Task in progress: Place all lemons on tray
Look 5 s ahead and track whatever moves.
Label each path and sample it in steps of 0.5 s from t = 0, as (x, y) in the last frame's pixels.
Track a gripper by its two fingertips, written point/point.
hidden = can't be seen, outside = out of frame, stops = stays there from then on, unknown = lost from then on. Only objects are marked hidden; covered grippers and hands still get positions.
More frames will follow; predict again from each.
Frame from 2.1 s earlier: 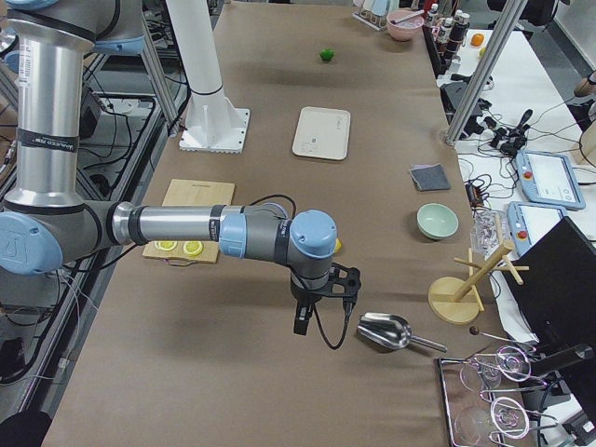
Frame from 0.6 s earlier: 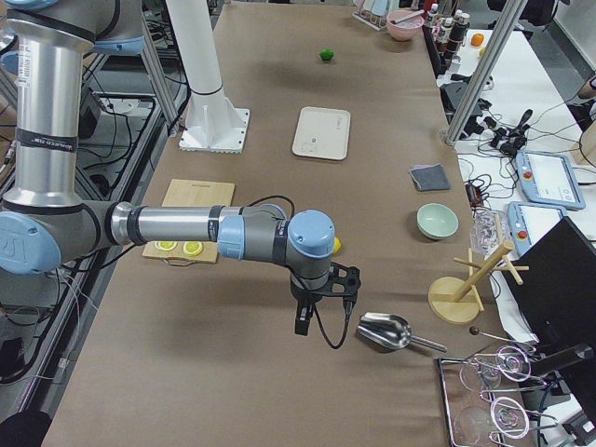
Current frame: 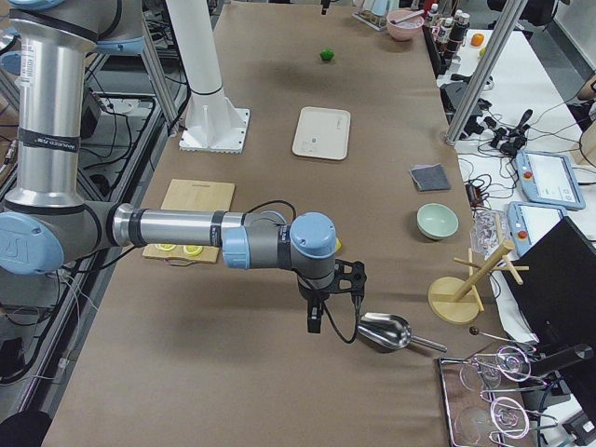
yellow lemon: (327, 245) (327, 245) (327, 245) (327, 245) (327, 245) (327, 245) (327, 245) (327, 244) (332, 227) (336, 209) (331, 179)
left gripper: (314, 332)/(315, 323) (324, 298)/(324, 289) (333, 266)/(333, 256) (331, 260)/(331, 250) (330, 255)/(330, 244) (329, 253)/(329, 242) (329, 254)/(329, 242) (330, 254)/(330, 242) (334, 237)/(334, 225) (337, 219)/(337, 207) (333, 187)/(333, 177)
right gripper: (323, 15)/(325, 12) (325, 26)/(326, 22) (326, 37)/(327, 32) (326, 45)/(327, 40) (326, 53)/(327, 47) (327, 56)/(327, 51) (328, 57)/(328, 51) (329, 58)/(329, 51) (333, 56)/(334, 50) (337, 57)/(338, 52) (336, 73)/(337, 67)

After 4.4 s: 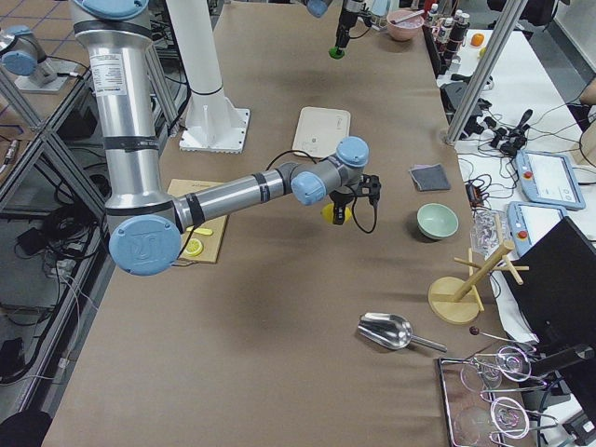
yellow lemon: (336, 213) (332, 183) (328, 153) (325, 139) stops
green lime: (336, 53) hidden hidden hidden hidden hidden hidden (320, 120) stops
left gripper: (338, 223)/(338, 211) (334, 192)/(334, 181) (329, 161)/(330, 152) (326, 145)/(327, 137) (324, 145)/(325, 137) (335, 182)/(338, 175) (348, 226)/(352, 220) (362, 269)/(367, 264) (351, 301)/(355, 294) (334, 330)/(337, 321) (328, 336)/(331, 326)
right gripper: (337, 55)/(338, 49) (336, 70)/(337, 64) (336, 86)/(337, 79) (332, 99)/(333, 92) (325, 109)/(326, 102) (332, 96)/(332, 89) (342, 79)/(340, 73) (352, 62)/(349, 56) (342, 40)/(340, 35) (327, 16)/(328, 12) outside

